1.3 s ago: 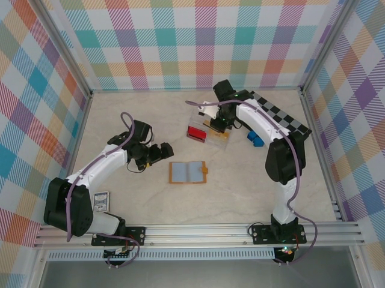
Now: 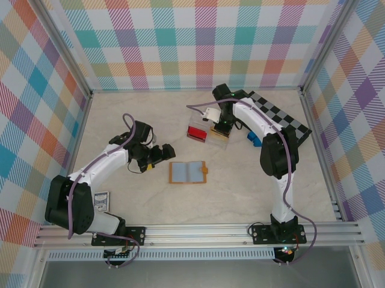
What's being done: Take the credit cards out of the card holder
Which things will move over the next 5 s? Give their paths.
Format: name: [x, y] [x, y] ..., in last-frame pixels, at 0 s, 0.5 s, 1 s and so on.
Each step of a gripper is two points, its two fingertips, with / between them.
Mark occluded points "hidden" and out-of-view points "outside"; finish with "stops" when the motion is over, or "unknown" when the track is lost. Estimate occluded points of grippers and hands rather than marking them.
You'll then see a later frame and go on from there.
robot's left gripper: [154, 166]/[172, 157] [155, 166]/[173, 157] [155, 166]/[173, 157] [160, 169]/[172, 164] [170, 177]/[177, 174] [171, 178]/[176, 176] [173, 178]/[175, 177] [179, 175]/[179, 175] [159, 157]/[174, 152] [123, 147]/[145, 141] [111, 151]/[133, 147]
robot's right gripper: [221, 131]/[221, 130] [220, 132]/[221, 131] [218, 128]/[220, 124] [213, 139]/[218, 137] [207, 167]/[215, 168] [200, 174]/[206, 176] [198, 176]/[202, 177] [197, 176]/[199, 177] [203, 153]/[218, 153] [252, 127]/[276, 130] [264, 143]/[286, 146]

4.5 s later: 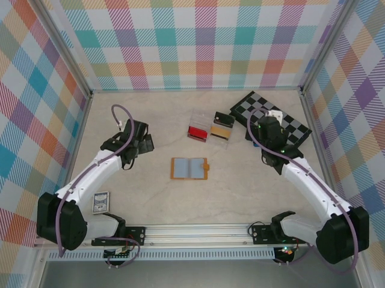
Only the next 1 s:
robot's left gripper: [122, 147]/[145, 141] [111, 151]/[133, 147] [117, 149]/[137, 145]
robot's right gripper: [253, 127]/[276, 130] [264, 144]/[286, 147] [254, 139]/[275, 139]

